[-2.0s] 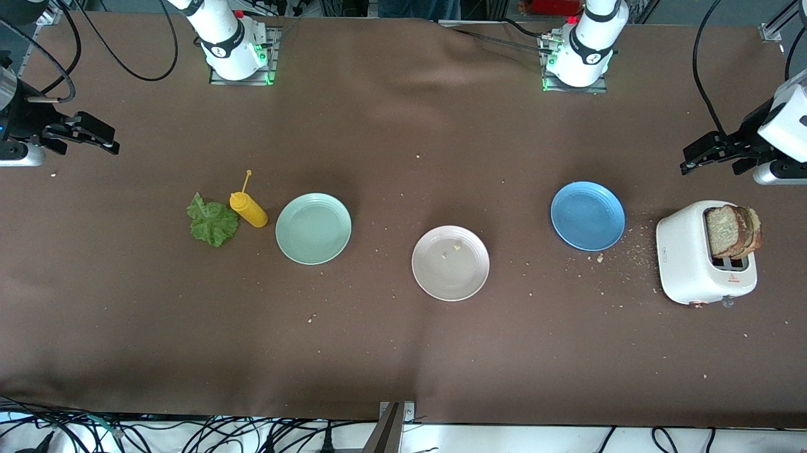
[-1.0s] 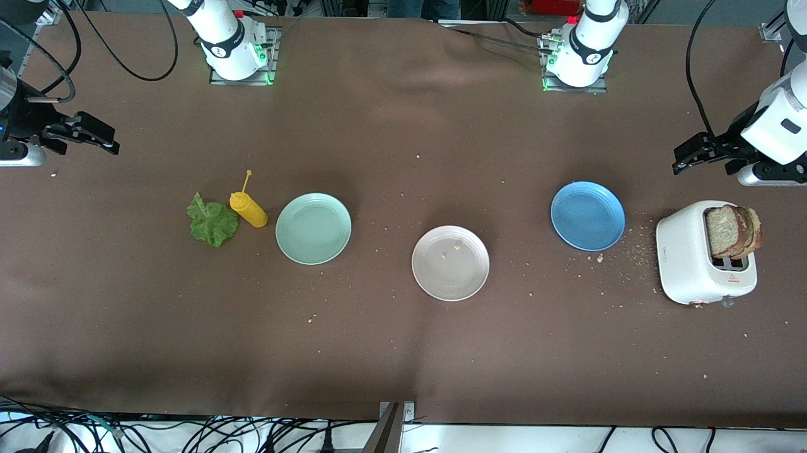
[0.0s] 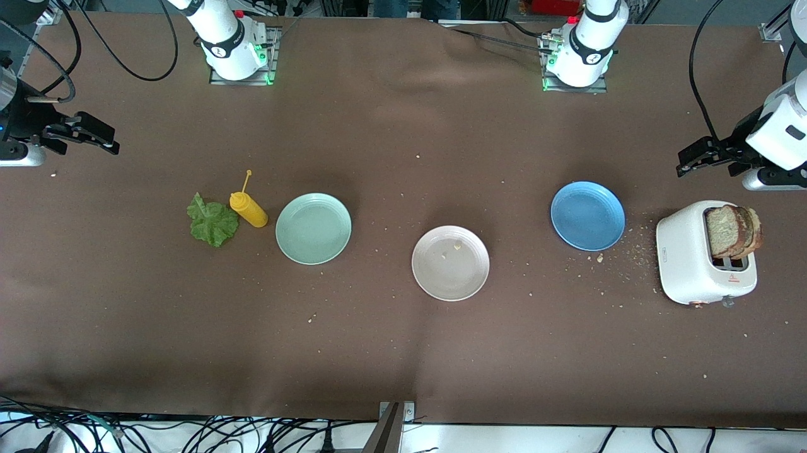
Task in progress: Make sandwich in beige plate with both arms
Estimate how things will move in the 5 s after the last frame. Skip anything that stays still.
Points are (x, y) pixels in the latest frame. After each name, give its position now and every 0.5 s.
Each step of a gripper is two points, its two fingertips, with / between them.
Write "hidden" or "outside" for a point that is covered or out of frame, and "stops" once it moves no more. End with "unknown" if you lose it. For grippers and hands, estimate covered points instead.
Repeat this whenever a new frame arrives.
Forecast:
robot's left gripper: (679, 172)/(728, 172) (679, 172)/(728, 172) (679, 172)/(728, 172) (679, 172)/(728, 172) (679, 173)/(727, 172) (679, 173)/(727, 172) (679, 173)/(727, 172) (683, 175)/(732, 174) (714, 198)/(762, 199) (715, 217)/(759, 220) (707, 230)/(749, 233)
robot's right gripper: (66, 150)/(115, 150) (67, 151)/(115, 151) (69, 153)/(117, 153) (71, 154)/(119, 154) (73, 157)/(121, 157) (74, 159)/(121, 159) (80, 165)/(127, 164) (85, 165)/(132, 164) (88, 178)/(127, 164) (138, 218)/(160, 188) (182, 229)/(189, 193)

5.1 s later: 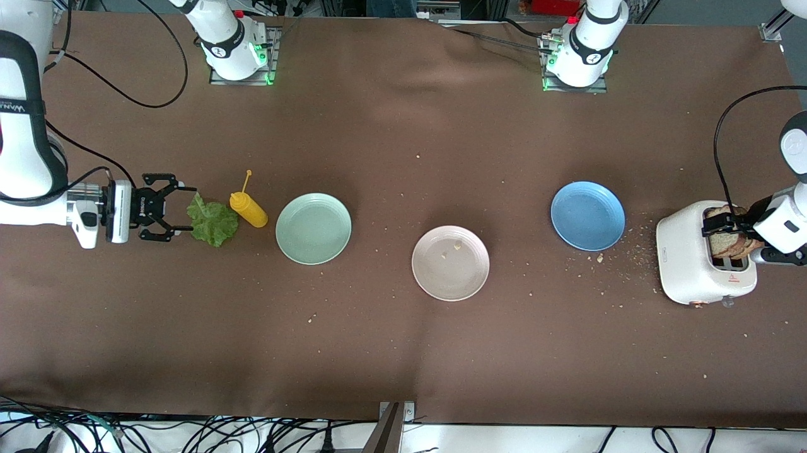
yellow mustard bottle: (248, 208) (248, 208) (246, 208) (240, 209) (232, 211) (211, 219) (216, 230) (246, 240) (281, 242) (318, 237) (342, 219)
bread slice: (725, 232) (725, 232) (699, 231) (639, 231) (575, 229) (492, 232) (452, 245) (446, 255) (450, 259) (456, 262) (456, 262)
robot's left gripper: (705, 233)/(747, 235) (701, 239)/(731, 241) (737, 233)/(743, 234) (708, 228)/(712, 229) (586, 236)/(589, 237) (486, 234)/(488, 235) (457, 256)/(459, 256) (451, 260)/(453, 260) (463, 264)/(480, 265) (555, 275)/(581, 278) (634, 260)/(669, 265)
robot's right gripper: (192, 226)/(196, 191) (224, 225)/(222, 193) (248, 226)/(246, 195) (256, 216)/(255, 201) (241, 215)/(240, 207) (218, 220)/(217, 217) (227, 232)/(226, 229) (255, 240)/(255, 237) (280, 241)/(281, 238) (318, 236)/(318, 233) (344, 224)/(346, 221)

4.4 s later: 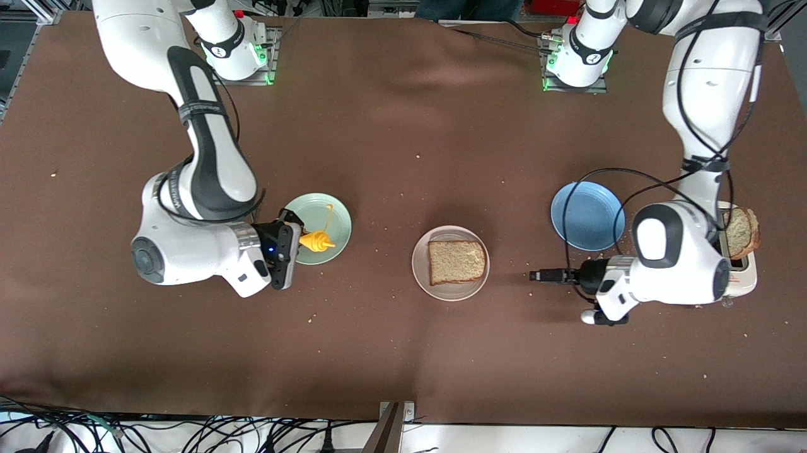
yellow mustard bottle: (313, 240) (337, 223) (361, 205) (362, 204) (358, 206) (351, 212) (325, 235) (300, 244) (274, 232) (254, 222) (255, 216)
robot's left gripper: (531, 276)/(555, 278) (624, 264)/(657, 269) (667, 246)/(709, 252) (679, 236)/(724, 241) (675, 235)/(720, 240) (674, 235)/(718, 240) stops
robot's right gripper: (309, 238)/(309, 235) (340, 227)/(342, 224) (364, 210)/(365, 207) (373, 209)/(374, 207) (374, 210)/(375, 208) (346, 221)/(348, 219) (316, 236)/(318, 234) (299, 247)/(300, 245) (283, 239)/(283, 236) (259, 222)/(258, 219) (264, 217)/(264, 214)

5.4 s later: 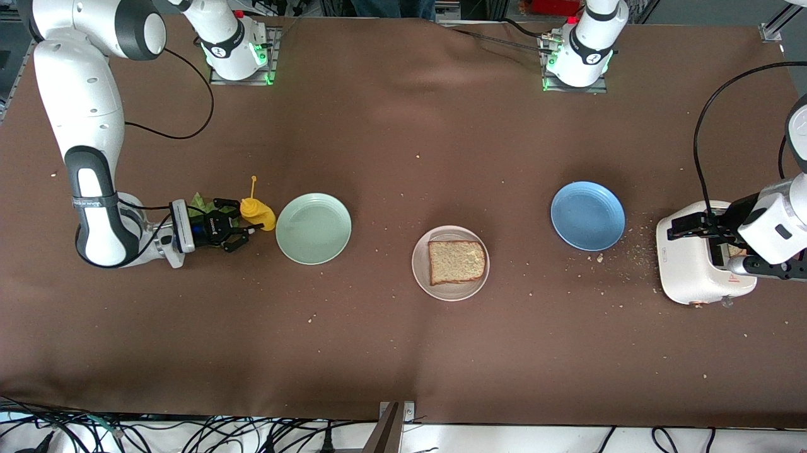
green lettuce leaf: (212, 221) (212, 221) (212, 221) (212, 221) (208, 222) (199, 225) (189, 227) (176, 224) (196, 209) (276, 213) (376, 233)
robot's left gripper: (669, 235)/(713, 240) (669, 235)/(713, 240) (669, 235)/(713, 240) (669, 235)/(713, 240) (669, 235)/(712, 240) (669, 235)/(712, 240) (669, 235)/(712, 240) (669, 235)/(712, 240) (669, 235)/(713, 240) (698, 236)/(741, 238) (728, 239)/(768, 241)
robot's right gripper: (263, 223)/(260, 209) (227, 231)/(219, 197) (182, 238)/(183, 204) (168, 251)/(187, 224) (179, 244)/(201, 223) (194, 232)/(203, 225) (189, 230)/(190, 229) (160, 227)/(161, 226) (180, 208)/(181, 207) (261, 209)/(262, 209) (370, 227)/(371, 228)

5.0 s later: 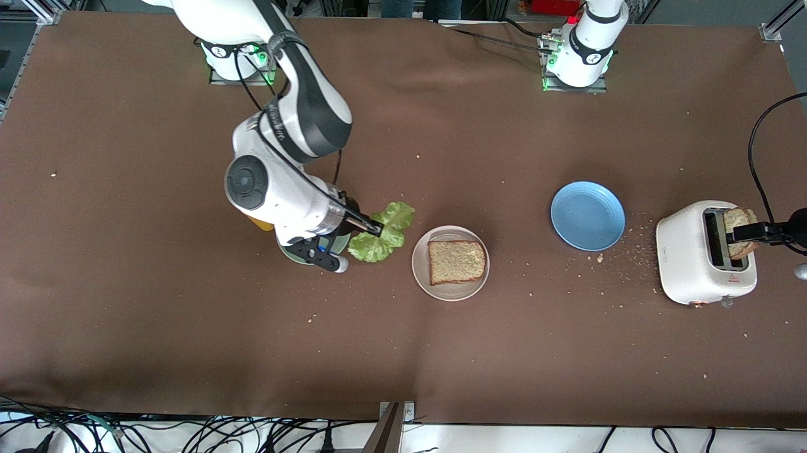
green lettuce leaf: (382, 234) (437, 251) (444, 263) stops
bread slice: (740, 233) (740, 233) (737, 234) (747, 233) (720, 230) (571, 227) (475, 236) (448, 244) (444, 245) (451, 250) (460, 250)
robot's left gripper: (729, 239)/(770, 241) (727, 239)/(766, 240) (729, 240)/(743, 240) (755, 235)/(760, 235) (727, 231)/(732, 232) (563, 225)/(566, 226) (464, 241)/(467, 242) (446, 248)/(449, 248) (446, 250)/(449, 250) (449, 258)/(460, 258) (460, 269)/(488, 267)
robot's right gripper: (374, 229)/(376, 229) (434, 244)/(435, 245) (440, 255)/(441, 257) (435, 240)/(450, 255) (390, 223)/(419, 244) (306, 224)/(345, 236) (219, 231)/(262, 235) (144, 227)/(192, 227) (95, 188)/(142, 191) (85, 164)/(134, 167) (85, 166)/(133, 169)

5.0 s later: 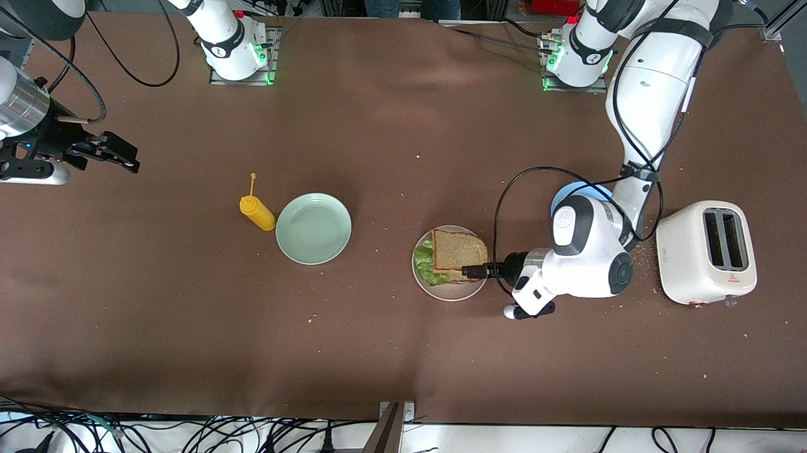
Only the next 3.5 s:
robot's left gripper: (462, 270)/(489, 268) (537, 289)/(567, 285) (615, 272)/(651, 267) (649, 236)/(691, 233) (679, 181)/(730, 180) (704, 147)/(759, 147) (694, 150)/(749, 151) (693, 150)/(748, 151)

